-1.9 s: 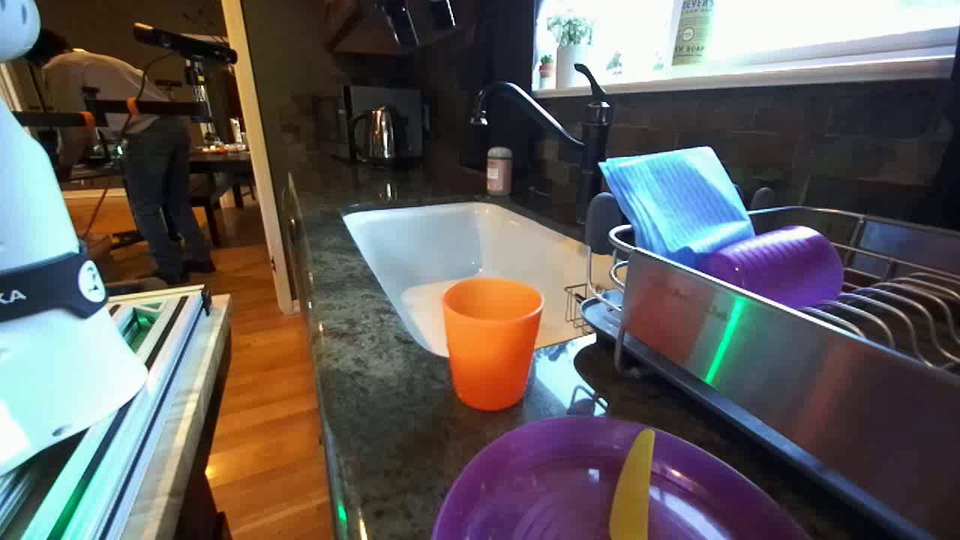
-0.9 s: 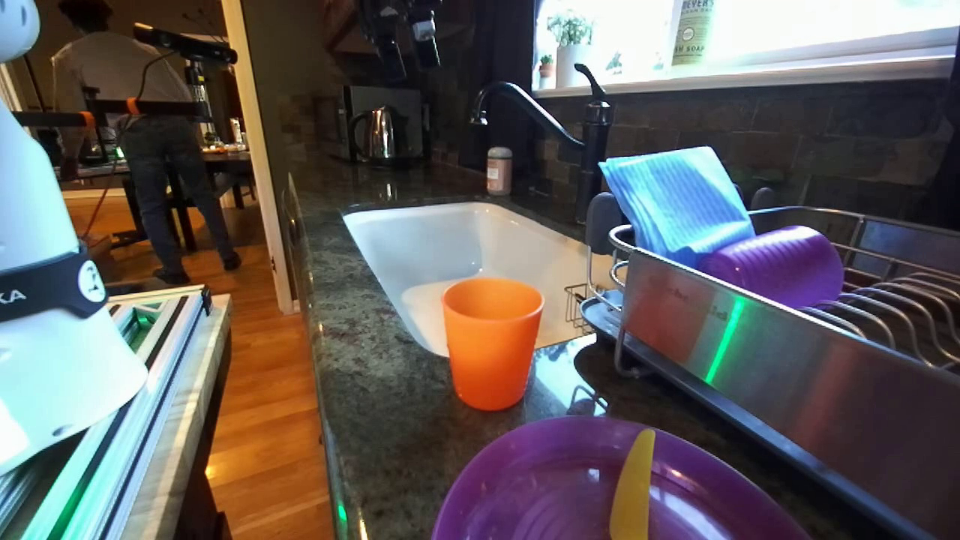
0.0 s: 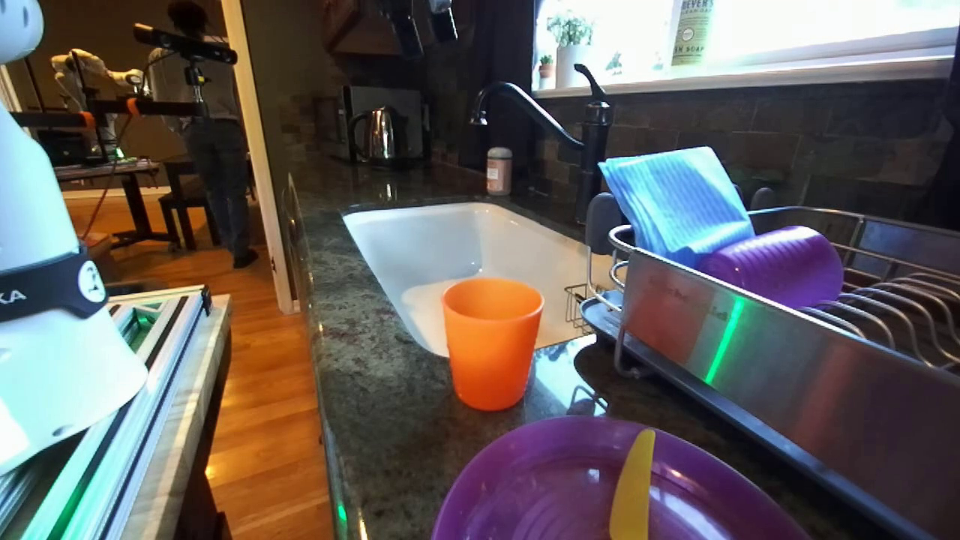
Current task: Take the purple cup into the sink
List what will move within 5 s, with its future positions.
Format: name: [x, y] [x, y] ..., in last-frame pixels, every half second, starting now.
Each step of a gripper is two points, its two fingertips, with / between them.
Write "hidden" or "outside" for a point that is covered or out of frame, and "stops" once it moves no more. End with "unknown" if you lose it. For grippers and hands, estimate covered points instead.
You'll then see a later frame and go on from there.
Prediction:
gripper: [448, 45]/[417, 59] [477, 15]/[449, 30] outside outside outside outside outside outside outside outside [867, 144]/[744, 134]

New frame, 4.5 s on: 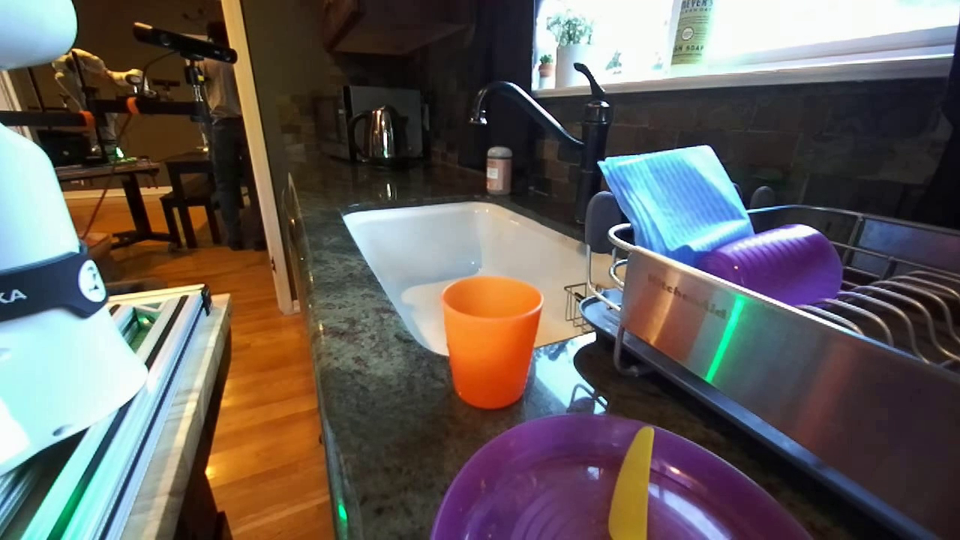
purple cup: [770, 272] [770, 272] [770, 272] [765, 268] [758, 263] [742, 256] [715, 259] [705, 262] stops
gripper: outside [858, 153]/[739, 142] [822, 223]/[724, 207] [787, 239]/[699, 211] [745, 233]/[665, 185] [726, 229]/[654, 175] [695, 219]/[671, 201] [693, 212]/[689, 209] [727, 172]/[671, 153] [721, 203]/[616, 174] [747, 217]/[635, 200]

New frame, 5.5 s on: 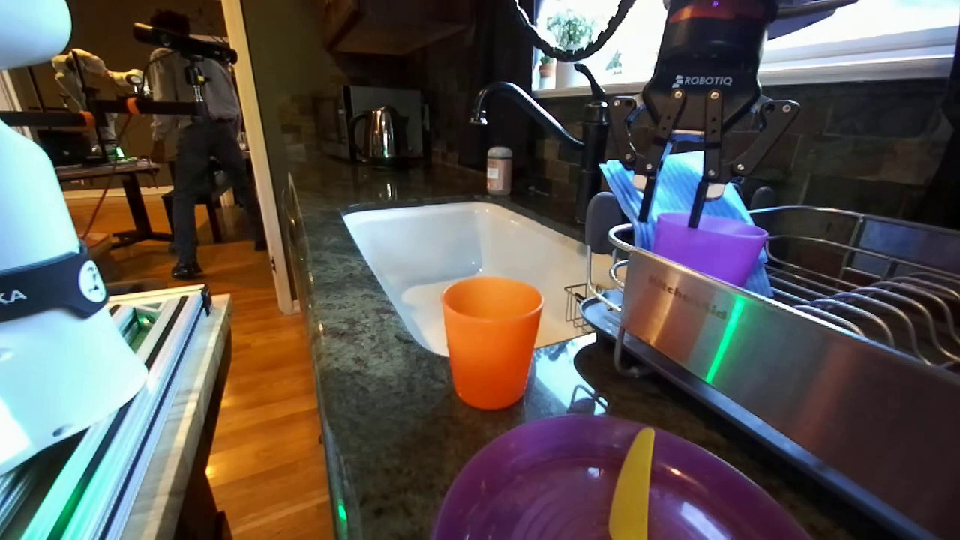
purple cup: [706, 264] [726, 242] [814, 67] [694, 94] [627, 127] [586, 162] [560, 190] [555, 235] [529, 272] [512, 294] [502, 320]
gripper: [695, 232]/[648, 224] [685, 211]/[680, 211] [760, 41]/[754, 43] [661, 55]/[658, 56] [631, 92]/[628, 92] [574, 141]/[572, 141] [538, 172]/[536, 173] [535, 214]/[532, 214] [517, 254]/[515, 254] [495, 276]/[493, 275] [486, 294]/[485, 294]

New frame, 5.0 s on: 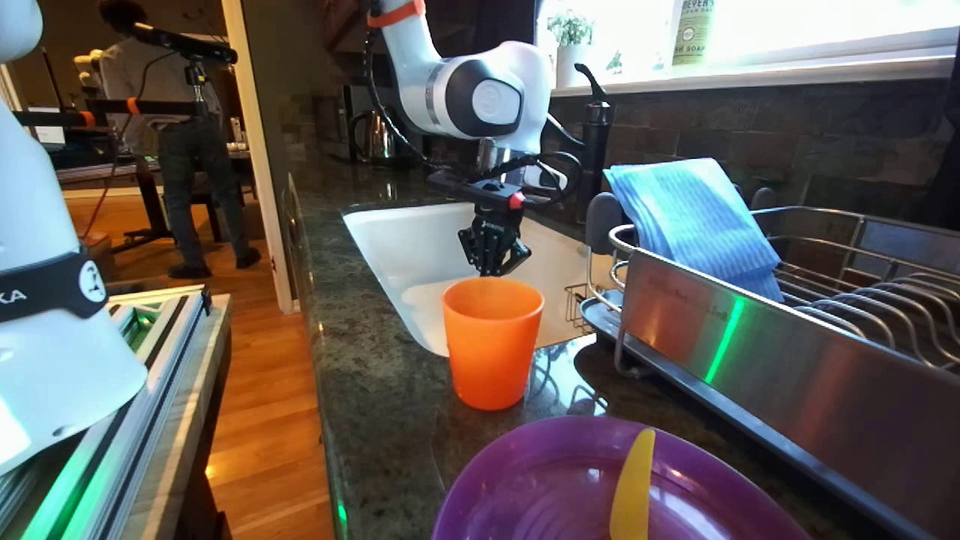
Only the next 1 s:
purple cup: [502, 320] [490, 341] [474, 346]
gripper: [486, 294]/[485, 294] [484, 332]/[482, 331] [503, 324]/[485, 316]

